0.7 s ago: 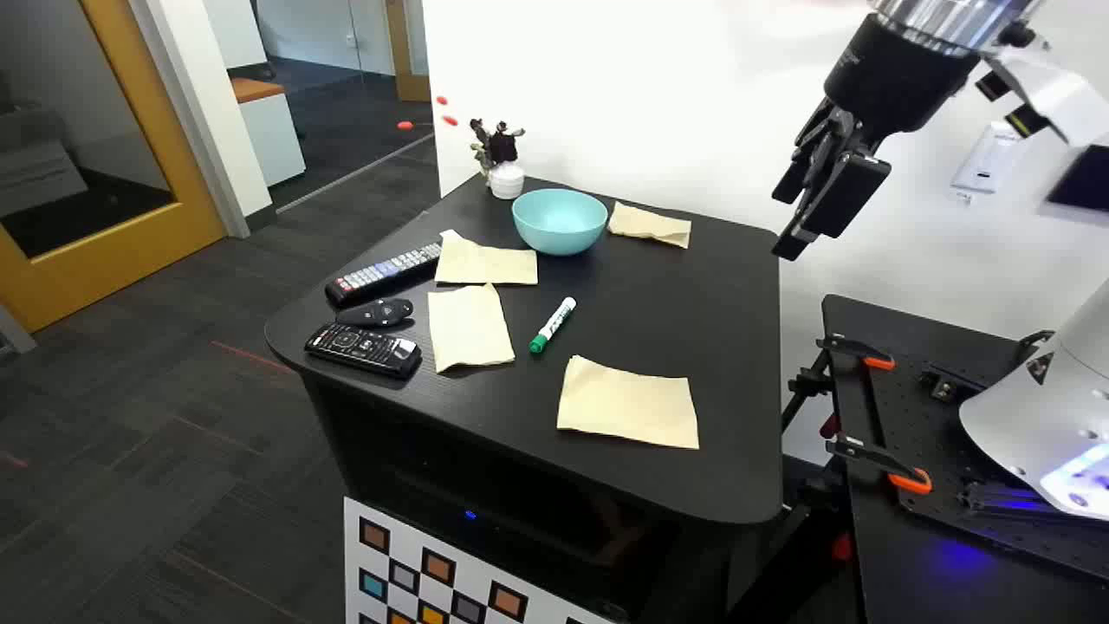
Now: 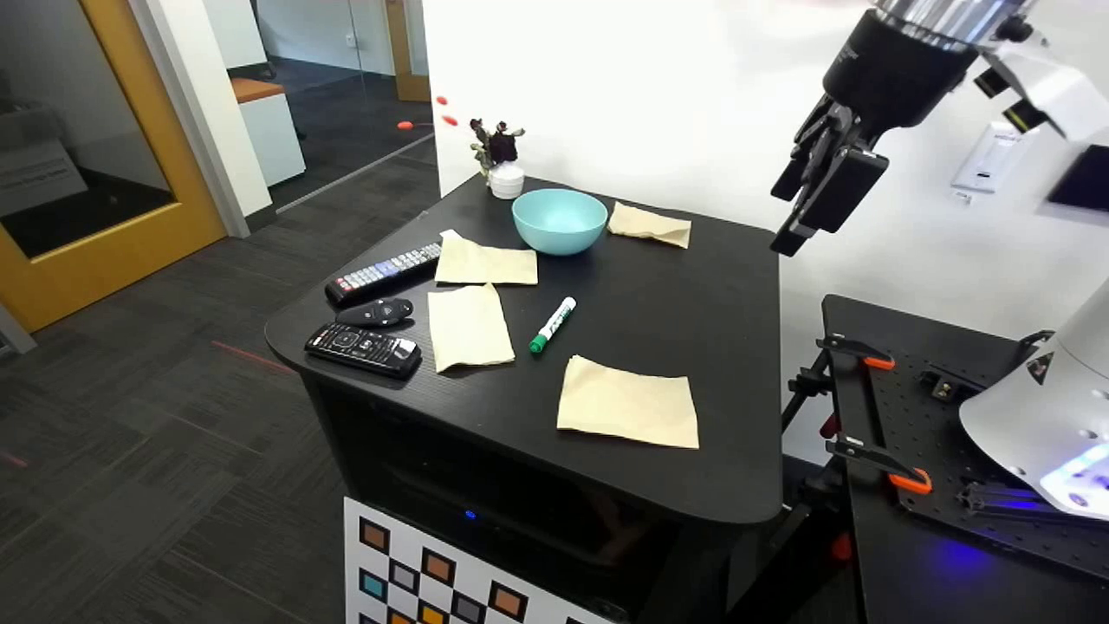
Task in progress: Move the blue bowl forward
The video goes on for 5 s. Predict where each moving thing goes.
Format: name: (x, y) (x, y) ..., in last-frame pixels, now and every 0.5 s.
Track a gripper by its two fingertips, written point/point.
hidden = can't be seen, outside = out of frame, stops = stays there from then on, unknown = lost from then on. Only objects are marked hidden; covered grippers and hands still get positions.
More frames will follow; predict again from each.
gripper: (777, 197)/(779, 246) (749, 138)/(726, 163) (716, 119)/(665, 124) (708, 138)/(649, 132) (699, 152)/(644, 135) (693, 154)/(639, 136) (693, 176)/(641, 161) (673, 197)/(624, 180) (657, 214)/(610, 198) (642, 227)/(597, 211) (626, 236)/(590, 224)

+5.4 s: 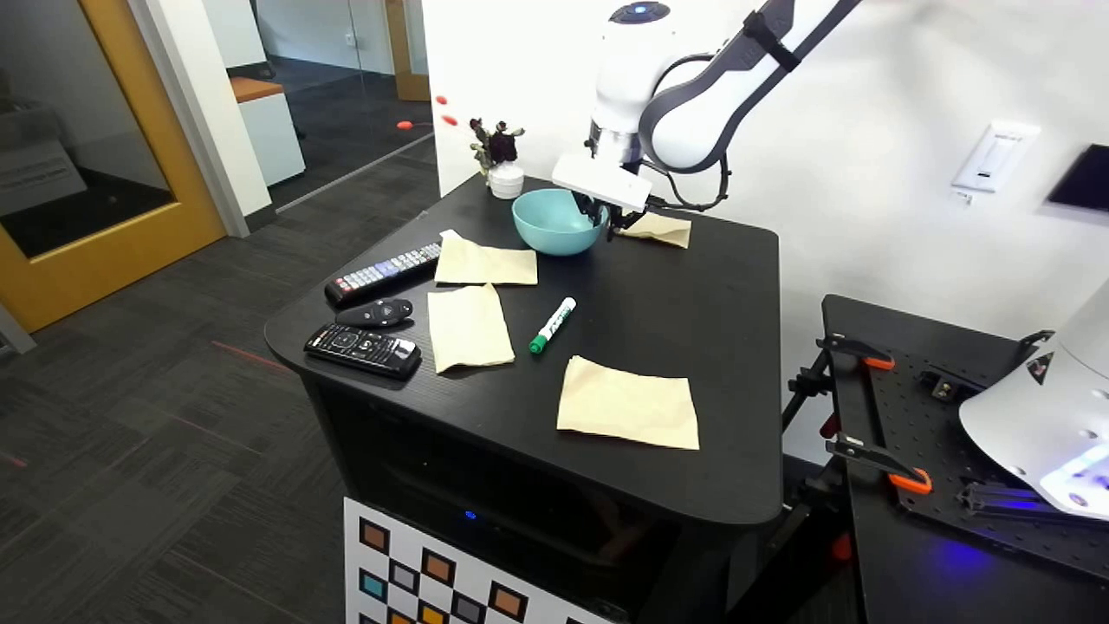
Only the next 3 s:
light blue bowl: (560, 222) (578, 227) (595, 232) (639, 241) (663, 249) (681, 257) (691, 262)
gripper: (611, 238)/(596, 232) (604, 231)/(602, 230) (636, 238)/(634, 238) (688, 244)/(685, 244) (730, 251)/(727, 251) (756, 258)/(731, 258) (765, 228)/(712, 223)

